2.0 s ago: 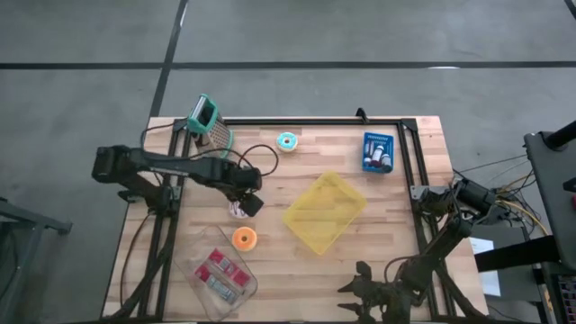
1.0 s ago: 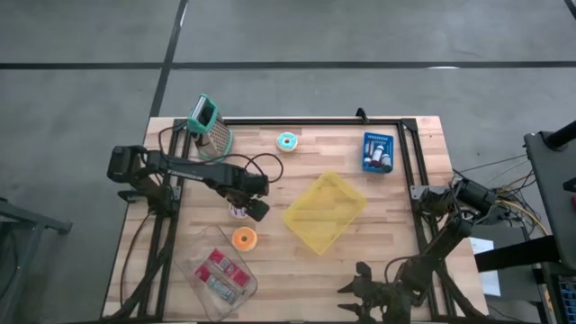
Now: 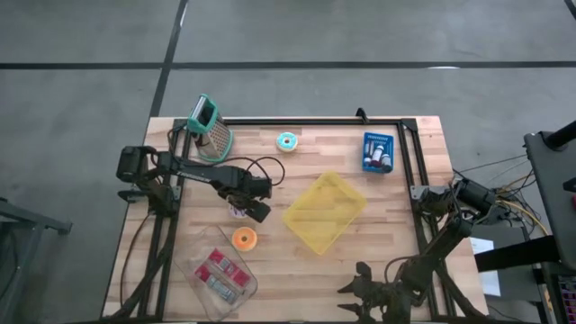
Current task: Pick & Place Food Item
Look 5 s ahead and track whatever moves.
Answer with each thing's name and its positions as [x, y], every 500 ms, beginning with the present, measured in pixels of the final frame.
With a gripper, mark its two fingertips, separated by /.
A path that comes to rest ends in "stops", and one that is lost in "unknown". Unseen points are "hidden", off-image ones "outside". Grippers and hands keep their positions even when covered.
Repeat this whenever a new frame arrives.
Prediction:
white striped donut: [239, 208] [239, 208] [240, 208] [257, 193] [279, 185] [300, 182] [308, 188] [310, 194] [316, 200] [321, 205] [318, 210]
robot's left gripper: [246, 207]/[252, 211] [248, 208]/[249, 209] [248, 208]/[249, 209] [258, 199]/[259, 200] [281, 190]/[282, 192] [302, 187]/[303, 190] [305, 196]/[305, 198] [307, 201]/[307, 202] [314, 206]/[313, 208] [323, 211]/[322, 212] [319, 215]/[319, 216]

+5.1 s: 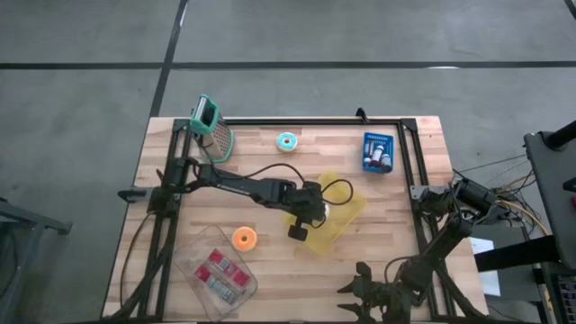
robot's left gripper: [318, 216]/[318, 217] [317, 218]/[317, 219] [314, 219]/[314, 220] [315, 218]/[313, 223] [315, 217]/[313, 225] [318, 213]/[316, 222] [306, 185]/[306, 194] [292, 161]/[293, 170] [275, 178]/[274, 186] [263, 197]/[262, 206] [259, 210]/[258, 219]

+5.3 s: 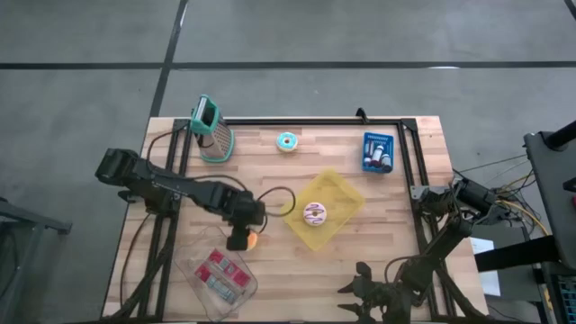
orange donut: [244, 238] [244, 238] [244, 238] [244, 238] [244, 238] [244, 238] [245, 238] [248, 238] [262, 231] [283, 212] [292, 200]
robot's left gripper: [251, 223]/[250, 232] [248, 224]/[247, 232] [245, 226]/[245, 234] [245, 227]/[245, 235] [244, 228]/[244, 235] [245, 230]/[245, 234] [246, 232]/[246, 232] [247, 232]/[247, 232] [260, 225]/[260, 226] [285, 204]/[285, 204] [294, 184]/[294, 185]

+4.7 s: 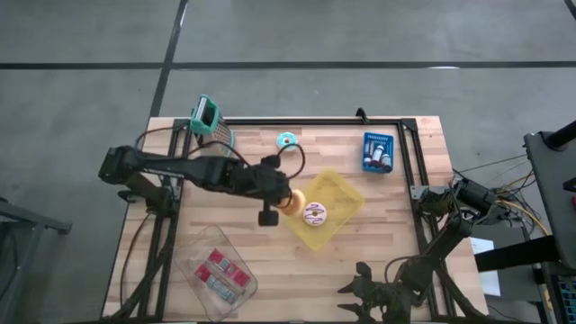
orange donut: [292, 202] [293, 199] [297, 200] [302, 204] [304, 207] [302, 210] [300, 213] stops
robot's left gripper: [292, 194]/[292, 195] [296, 180]/[296, 181] [294, 197]/[294, 198] [306, 198]/[305, 199] [307, 198]/[307, 199] [301, 203]/[301, 203] [300, 207]/[300, 208] [300, 206]/[300, 211] [301, 205]/[300, 213] [300, 204]/[299, 213] [300, 195]/[299, 204]

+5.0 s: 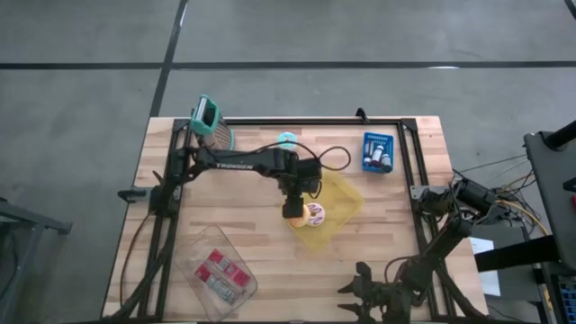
robot's left gripper: [300, 195]/[299, 204] [299, 174]/[300, 183] [287, 139]/[288, 147] [285, 126]/[285, 135] [282, 120]/[283, 129] [279, 124]/[281, 131] [283, 127]/[286, 134] [290, 137]/[293, 144] [286, 144]/[289, 151] stops

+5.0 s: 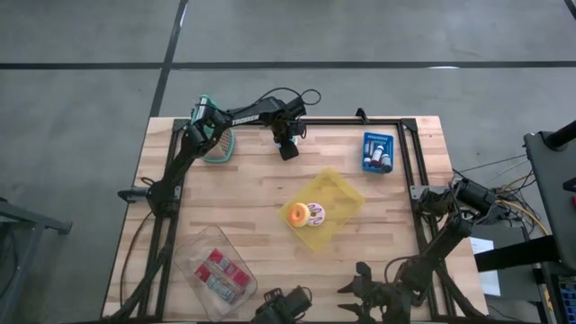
blue donut: [286, 141] [287, 141] [287, 141] [287, 141] [289, 140] [292, 140] [300, 140] [307, 141] [317, 148] [326, 165] [334, 187]
robot's left gripper: [286, 146]/[288, 153] [286, 147]/[288, 151] [287, 150]/[287, 150] [287, 150]/[287, 151] [288, 147]/[288, 148] [290, 146]/[290, 146] [297, 145]/[297, 145] [304, 147]/[304, 147] [310, 154]/[310, 154] [319, 171]/[319, 171] [327, 192]/[327, 192]

